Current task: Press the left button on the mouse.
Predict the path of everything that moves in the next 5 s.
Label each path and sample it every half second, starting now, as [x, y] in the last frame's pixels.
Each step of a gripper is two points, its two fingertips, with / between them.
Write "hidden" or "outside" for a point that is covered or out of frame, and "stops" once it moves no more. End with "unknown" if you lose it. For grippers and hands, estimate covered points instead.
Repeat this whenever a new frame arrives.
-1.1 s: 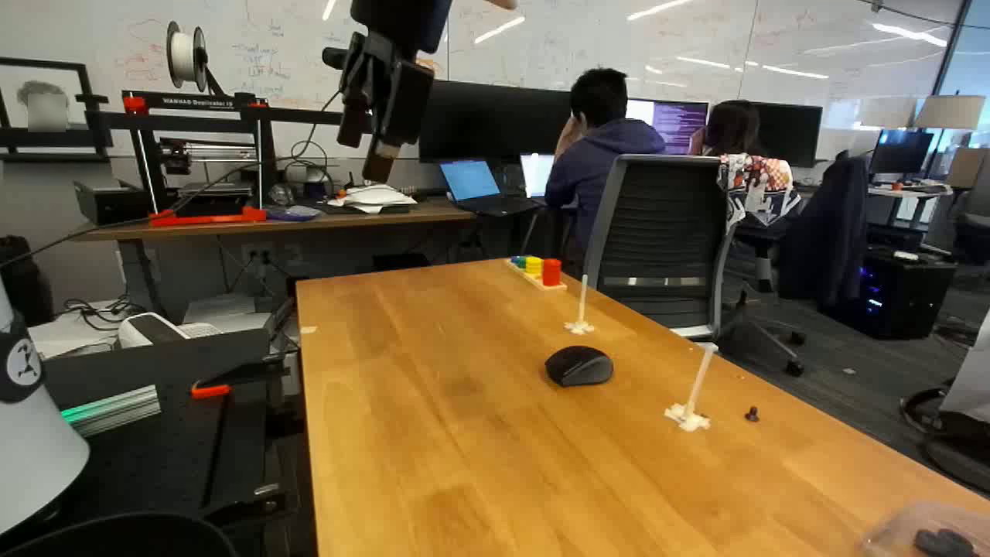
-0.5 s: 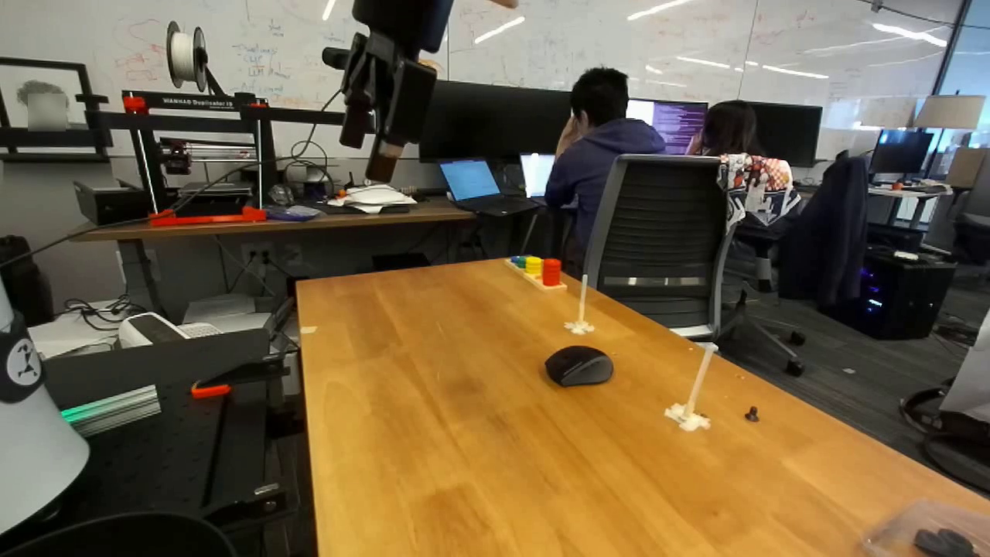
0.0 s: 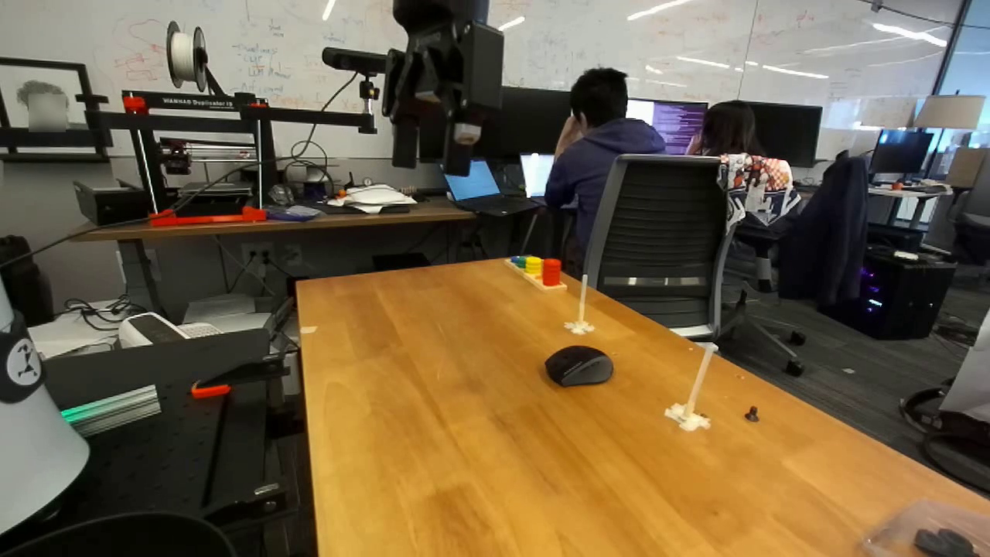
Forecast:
gripper: [456, 176]/[407, 170] [474, 172]/[422, 168] [580, 180]/[534, 191] [604, 245]/[600, 245] [584, 306]/[579, 305] [580, 327]/[575, 326] [571, 338]/[565, 337] [569, 359]/[564, 358] [573, 365]/[568, 363] [568, 359]/[563, 357] [568, 315]/[563, 313]

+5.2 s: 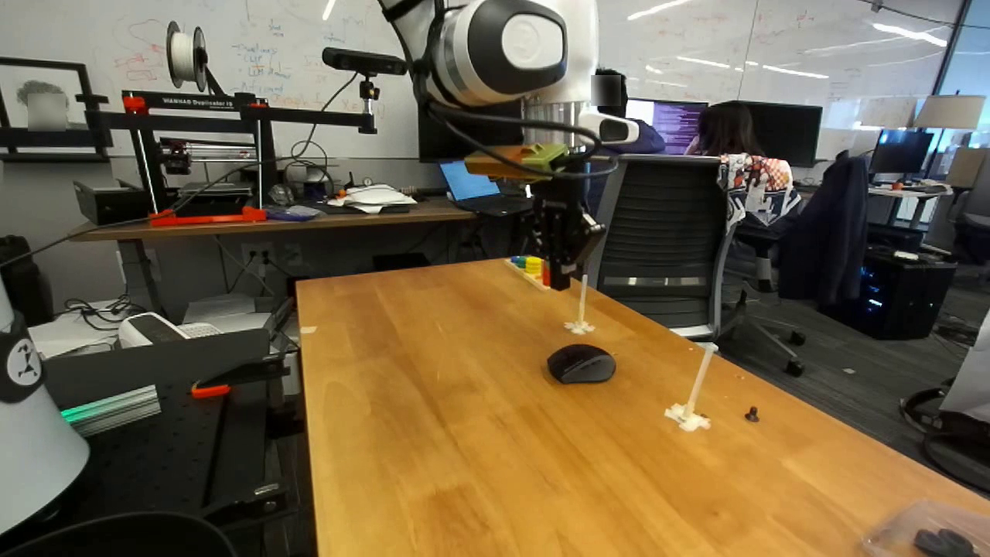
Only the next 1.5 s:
gripper: [563, 290]/[558, 288] [559, 227]/[552, 226] [578, 184]/[553, 181] [599, 162]/[541, 158]

